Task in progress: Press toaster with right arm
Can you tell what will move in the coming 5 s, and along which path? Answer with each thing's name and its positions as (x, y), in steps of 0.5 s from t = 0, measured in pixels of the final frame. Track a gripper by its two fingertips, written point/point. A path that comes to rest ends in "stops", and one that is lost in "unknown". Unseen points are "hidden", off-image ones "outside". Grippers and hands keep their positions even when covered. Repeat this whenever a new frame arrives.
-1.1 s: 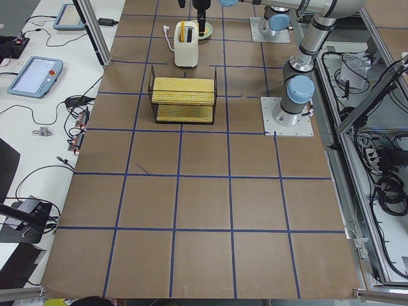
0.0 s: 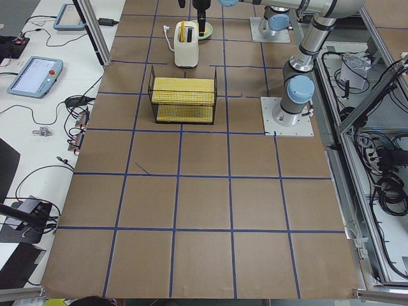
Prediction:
left gripper: (181, 8)/(183, 8) (181, 8)/(183, 8) (181, 8)/(183, 8) (182, 10)/(184, 10) (185, 15)/(187, 15) (184, 19)/(186, 19) (186, 25)/(188, 25) (186, 27)/(188, 27) (186, 28)/(188, 28) (186, 30)/(188, 30) (185, 26)/(187, 26)

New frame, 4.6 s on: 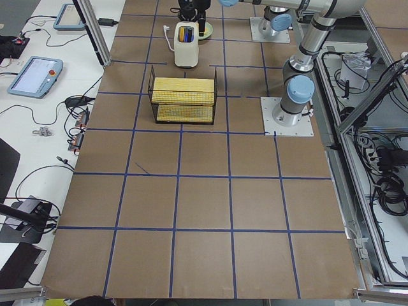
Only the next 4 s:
left gripper: (186, 30)/(188, 30) (185, 25)/(187, 25) (183, 19)/(185, 19) (182, 13)/(184, 13) (181, 8)/(183, 8) stops

